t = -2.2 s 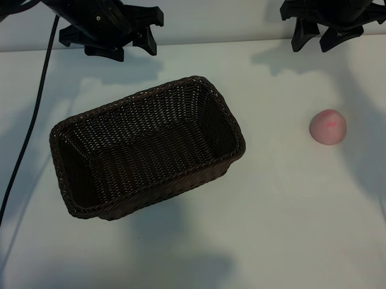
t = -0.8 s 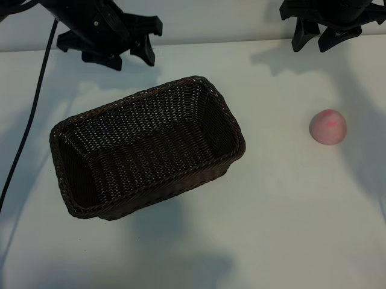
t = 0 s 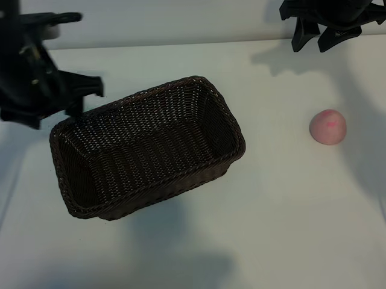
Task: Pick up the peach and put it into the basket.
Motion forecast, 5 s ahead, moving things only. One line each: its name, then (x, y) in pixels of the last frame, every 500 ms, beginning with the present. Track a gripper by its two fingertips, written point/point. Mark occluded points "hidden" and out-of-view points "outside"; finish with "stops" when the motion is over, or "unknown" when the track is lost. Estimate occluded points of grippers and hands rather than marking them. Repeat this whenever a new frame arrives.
dark brown wicker basket: (147, 148) (147, 148) (147, 148) (149, 148) (156, 145) (164, 141) (171, 138) (180, 130) (190, 122) (200, 114) (204, 112)
robot's left gripper: (44, 122)/(81, 119) (33, 157)/(70, 149) (50, 173)/(84, 163) (72, 187)/(102, 176) (82, 184)/(96, 179) (96, 174)/(106, 170) (102, 162)/(110, 159) (104, 120)/(112, 117) (122, 102)/(129, 100) (139, 119)/(146, 117) (142, 122)/(149, 120)

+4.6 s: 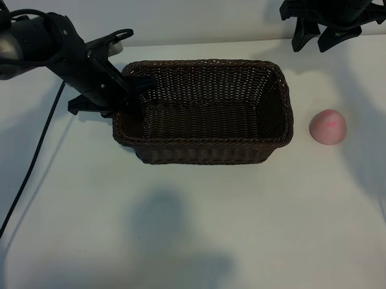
robot's left gripper: (140, 121)/(147, 119) (143, 122)/(149, 121) (131, 125)/(160, 118) (107, 102)/(137, 97) (99, 58)/(131, 52) (96, 58)/(128, 52) (84, 58)/(116, 55) (77, 59)/(110, 57) stops
robot's right gripper: (293, 47)/(317, 48) (293, 47)/(317, 48) (293, 47)/(317, 48) (293, 47)/(317, 48) (293, 47)/(317, 48) (293, 47)/(317, 48) (293, 47)/(317, 48) (294, 47)/(318, 48) (317, 92)/(344, 88) (318, 128)/(345, 125) (323, 132)/(331, 131)

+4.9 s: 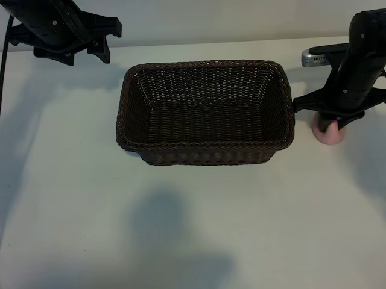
pink peach: (329, 127) (313, 93) (298, 59) (253, 70) (235, 103) (231, 115) (228, 122) (226, 128) stops
robot's right gripper: (317, 132)/(332, 131) (337, 112)/(339, 111) (320, 49)/(323, 49) (246, 68)/(248, 67) (229, 105)/(231, 104) (218, 119)/(230, 115) (204, 88)/(230, 81) (269, 33)/(297, 30) (299, 30)/(328, 28) (312, 56)/(341, 53) (312, 56)/(341, 53)

